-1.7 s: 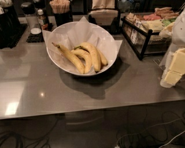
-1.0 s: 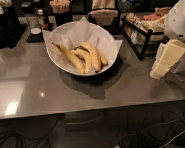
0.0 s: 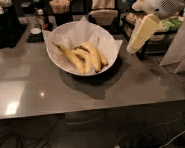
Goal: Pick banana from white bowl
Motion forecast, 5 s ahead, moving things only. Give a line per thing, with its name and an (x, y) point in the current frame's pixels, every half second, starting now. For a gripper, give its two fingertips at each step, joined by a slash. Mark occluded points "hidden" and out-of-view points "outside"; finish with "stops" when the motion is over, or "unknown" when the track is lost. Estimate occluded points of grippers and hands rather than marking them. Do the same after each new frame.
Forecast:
robot gripper: (131, 51)/(130, 48) (121, 52)/(120, 48) (110, 51)/(109, 47) (100, 52)/(99, 48) (85, 54)/(85, 50) (84, 51)/(82, 46) (80, 55)/(79, 49) (75, 62)/(75, 53) (72, 63)/(72, 54) (70, 63)/(71, 53) (71, 62)/(71, 53)

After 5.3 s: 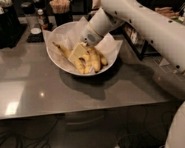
robot gripper: (71, 62)/(71, 53) (72, 62)/(72, 54) (74, 61)/(74, 54) (74, 61)/(74, 54) (74, 61)/(73, 53) (72, 63)/(73, 55) (72, 64)/(72, 56) (71, 64)/(72, 56) stops

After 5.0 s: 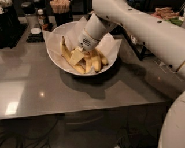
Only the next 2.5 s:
long yellow banana: (71, 58) (76, 54) (81, 50) (86, 46) (91, 41) (101, 51)
robot gripper: (71, 63)/(72, 58) (76, 60)/(77, 55) (81, 56)/(81, 51) (85, 51)/(86, 46) (90, 47)/(90, 42) (97, 58)/(98, 51)

